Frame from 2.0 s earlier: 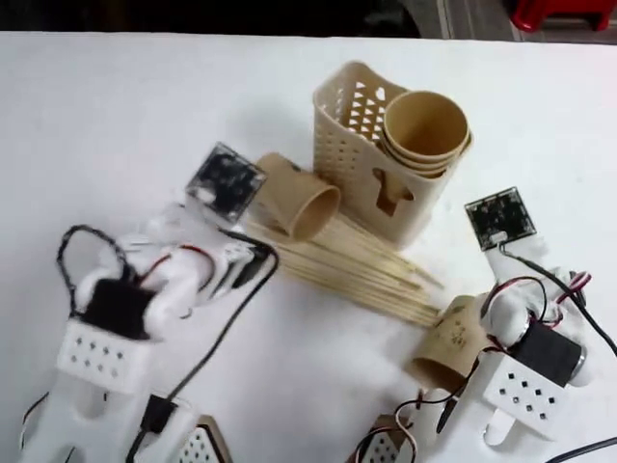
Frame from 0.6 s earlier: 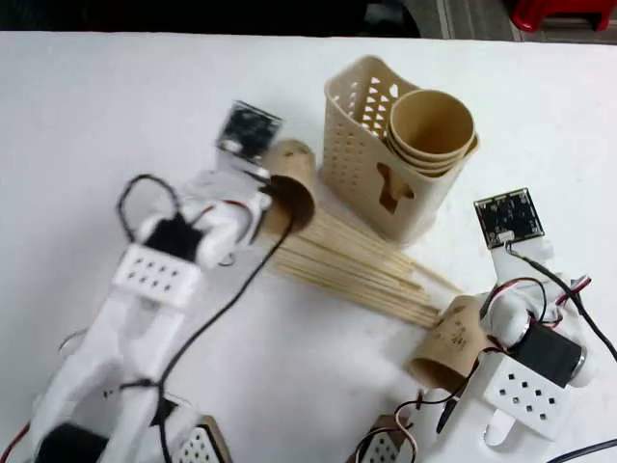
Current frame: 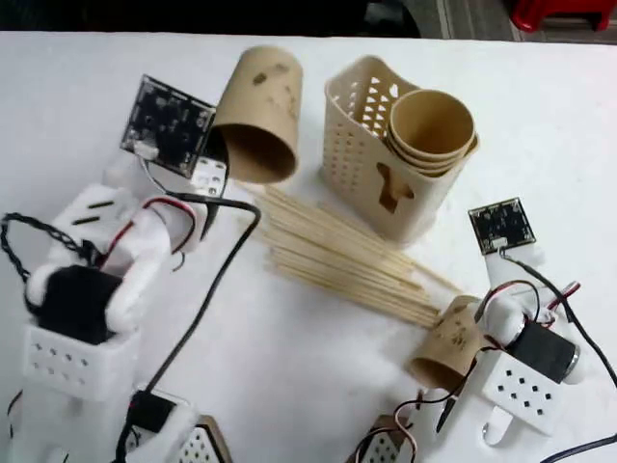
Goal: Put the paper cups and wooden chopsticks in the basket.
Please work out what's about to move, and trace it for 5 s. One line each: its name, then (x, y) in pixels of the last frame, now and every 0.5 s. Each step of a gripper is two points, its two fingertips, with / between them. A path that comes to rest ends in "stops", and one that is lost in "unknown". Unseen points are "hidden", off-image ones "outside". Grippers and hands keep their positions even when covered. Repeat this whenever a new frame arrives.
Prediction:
brown paper cup: (258, 116) (378, 123) (421, 134) (441, 124) (440, 122) (433, 126) stops
brown paper cup: (452, 344) (452, 344) (452, 344) (452, 344) (452, 344) (452, 344) (455, 344) (449, 343) (431, 325) (427, 320) (427, 320)
left gripper: (211, 125)/(219, 130) (335, 122)/(344, 129) (388, 129)/(396, 136) (411, 106)/(421, 112) (409, 75)/(430, 78) (404, 85)/(430, 103) (393, 117)/(416, 155) (385, 118)/(408, 163) (351, 168)/(367, 220) (331, 243)/(348, 288) (345, 266)/(367, 307)
right gripper: (477, 328)/(502, 316) (476, 336)/(506, 331) (476, 338)/(509, 334) (476, 338)/(509, 334) (476, 338)/(509, 334) (486, 340)/(523, 338) (489, 358)/(527, 353) (471, 370)/(505, 357) (453, 350)/(482, 337) (450, 344)/(477, 332) (450, 344)/(477, 332)

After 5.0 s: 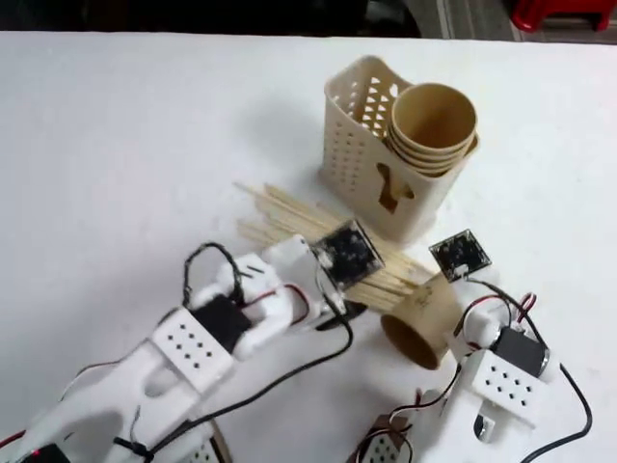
brown paper cup: (427, 320) (427, 320) (427, 318) (427, 317) (419, 318) (376, 295) (305, 244) (254, 231) (224, 240) (216, 210) (281, 148)
left gripper: (345, 266)/(367, 307) (381, 300)/(395, 340) (405, 292)/(416, 325) (412, 304)/(420, 322) (403, 313)/(410, 321) (346, 283)/(353, 292) (262, 227)/(268, 238) (206, 220)/(208, 236) (167, 236)/(169, 257) (153, 208)/(153, 231) (224, 135)/(227, 151)
right gripper: (450, 344)/(477, 332) (450, 344)/(477, 332) (450, 344)/(477, 332) (450, 344)/(477, 332) (450, 344)/(478, 331) (441, 329)/(473, 319) (423, 306)/(461, 302) (414, 308)/(450, 303) (409, 319)/(444, 311) stops

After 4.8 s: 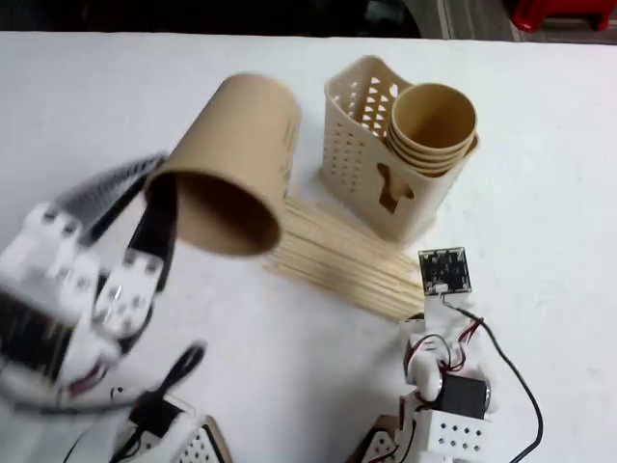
brown paper cup: (229, 165) (358, 123) (393, 112) (413, 126) (448, 116) (455, 113) (444, 108) (436, 104) (434, 114) (434, 121) (434, 121)
left gripper: (166, 156)/(165, 176) (311, 104)/(321, 114) (353, 94)/(363, 103) (385, 116)/(393, 124) (411, 100)/(421, 107) (421, 89)/(432, 94) (411, 73)/(422, 77) (393, 62)/(414, 74) (367, 50)/(405, 71) (325, 61)/(376, 93) (256, 121)/(314, 160)

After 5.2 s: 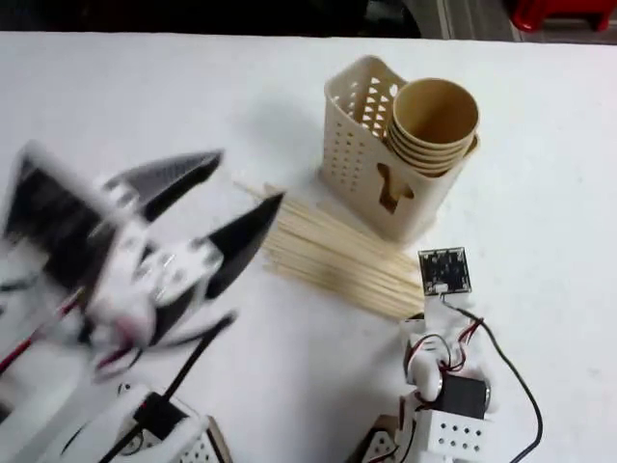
wooden chopstick: (332, 257) (332, 257) (332, 257) (332, 257) (332, 257) (332, 257) (332, 257) (332, 257) (329, 256) (322, 225) (304, 125)
wooden chopstick: (333, 267) (333, 267) (333, 267) (333, 267) (333, 267) (333, 267) (333, 267) (333, 267) (321, 268) (315, 271) (315, 271)
left gripper: (223, 152)/(283, 193) (208, 182)/(265, 216) (192, 212)/(246, 238) (180, 234)/(228, 254) (160, 246)/(207, 254) (154, 250)/(200, 257) stops
right gripper: (409, 319)/(444, 311) (402, 321)/(438, 310) (396, 322)/(432, 310) (390, 323)/(427, 310) (406, 313)/(445, 287) (366, 299)/(394, 269) (333, 285)/(355, 254) (305, 271)/(322, 241) (301, 256)/(309, 239) (299, 221)/(305, 212) (293, 139)/(303, 131)

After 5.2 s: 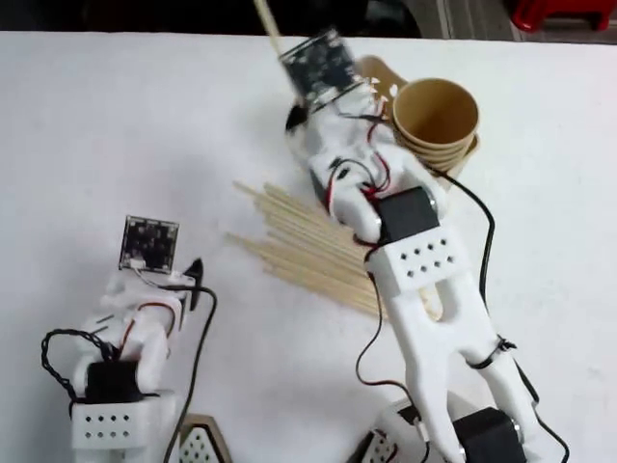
wooden chopstick: (297, 85) (357, 53) (375, 56) hidden hidden hidden hidden hidden hidden hidden hidden
left gripper: (154, 251)/(200, 258) (154, 251)/(200, 258) (154, 251)/(200, 258) (122, 245)/(170, 245) stops
right gripper: (290, 106)/(303, 98) (341, 27)/(356, 24) (367, 37)/(397, 35) (335, 114)/(371, 95) (281, 233)/(303, 205) (270, 282)/(287, 250) (273, 274)/(286, 249) (274, 255)/(282, 239) (266, 230)/(277, 212) (264, 243)/(283, 215) (269, 278)/(287, 250)

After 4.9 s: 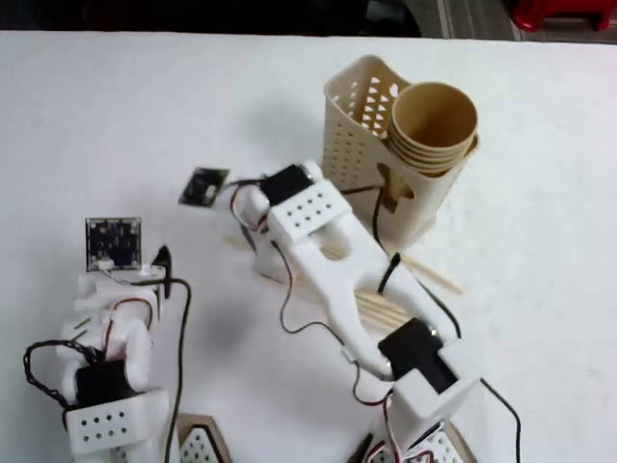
wooden chopstick: (347, 291) (343, 299) (340, 308) (337, 311) (342, 288) (327, 242) (333, 183) (347, 122) (360, 60) hidden hidden
wooden chopstick: (340, 308) (337, 313) (334, 317) (332, 320) (330, 303) (319, 311) (314, 315) (310, 316) stops
wooden chopstick: (315, 271) (310, 281) (305, 292) (304, 296) (310, 280) stops
right gripper: (268, 276)/(286, 247) (274, 287)/(289, 261) (281, 299)/(292, 276) (286, 299)/(293, 285) (286, 266)/(292, 256) (283, 220)/(291, 211) (302, 156)/(312, 149) (326, 89)/(338, 83) (350, 21)/(365, 17) (344, 26)/(376, 19) (330, 49)/(383, 38)

